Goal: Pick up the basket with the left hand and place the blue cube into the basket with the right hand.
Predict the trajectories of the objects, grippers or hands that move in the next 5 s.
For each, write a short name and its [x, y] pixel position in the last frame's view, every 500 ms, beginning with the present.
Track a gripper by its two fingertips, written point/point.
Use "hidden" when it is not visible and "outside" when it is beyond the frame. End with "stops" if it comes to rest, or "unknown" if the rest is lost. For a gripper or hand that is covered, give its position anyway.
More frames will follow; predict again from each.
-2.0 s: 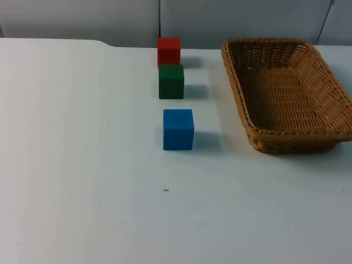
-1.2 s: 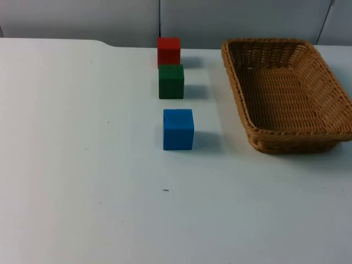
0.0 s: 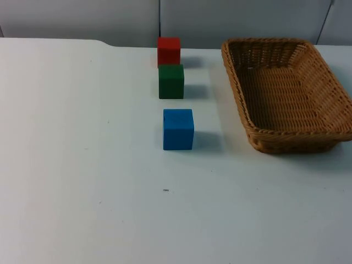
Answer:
wicker basket: [287, 95] [287, 95] [287, 95] [287, 95] [287, 95] [287, 95] [287, 95] [287, 95] [290, 99] [294, 104] [297, 93]
left gripper: outside outside outside [195, 5]/[254, 0] [213, 46]/[269, 41] [219, 80]/[272, 79] [215, 100]/[267, 101] [216, 100]/[267, 102] [222, 100]/[260, 102] [229, 101]/[251, 103] [234, 85]/[243, 88]

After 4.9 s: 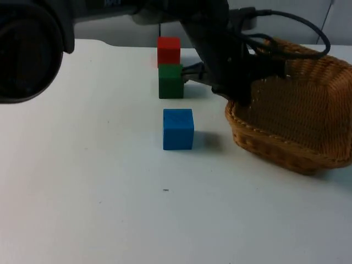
wicker basket: [297, 107] [298, 36] [296, 9] [246, 36] [122, 57] [46, 79] [28, 89] stops
left gripper: [235, 101]/[244, 104] [231, 18]/[241, 22] outside [177, 16]/[188, 19] [51, 51]/[54, 52] outside outside outside outside outside outside
right gripper: outside outside outside outside outside outside outside outside [261, 0]/[333, 8] [173, 40]/[246, 41] [149, 95]/[215, 93]

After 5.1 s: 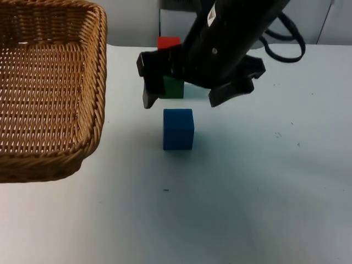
wicker basket: [27, 90] [27, 90] [27, 90] [27, 90] [27, 90] [27, 99] [30, 100] [44, 108] [46, 113] [46, 115] [45, 118]
blue cube: [178, 129] [178, 129] [178, 129] [180, 128] [184, 71] [161, 11] [53, 13] [33, 56] [36, 92] [39, 96] [37, 109]
right gripper: [148, 106]/[212, 104] [146, 127]/[206, 125] [152, 130]/[200, 130] [163, 130]/[198, 128] [169, 71]/[205, 68] outside [30, 7]/[87, 0] [13, 55]/[62, 46] [18, 91]/[63, 82] [19, 95]/[68, 87] [12, 98]/[77, 89]

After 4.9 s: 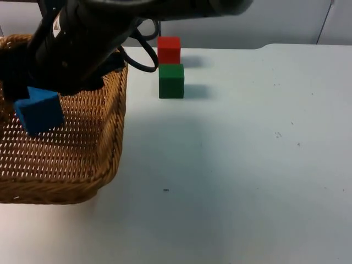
wicker basket: [45, 119] [45, 114] [45, 114] [45, 113] [44, 113] [42, 120] [45, 140] [44, 147] [41, 150] stops
blue cube: [39, 111] [30, 104] [30, 103] [29, 102] [28, 102] [27, 109] [31, 130] [31, 137] [29, 141] stops
right gripper: [13, 101]/[76, 92] [8, 87]/[80, 76] [3, 37]/[73, 32] [0, 7]/[69, 5] outside outside outside outside outside outside outside

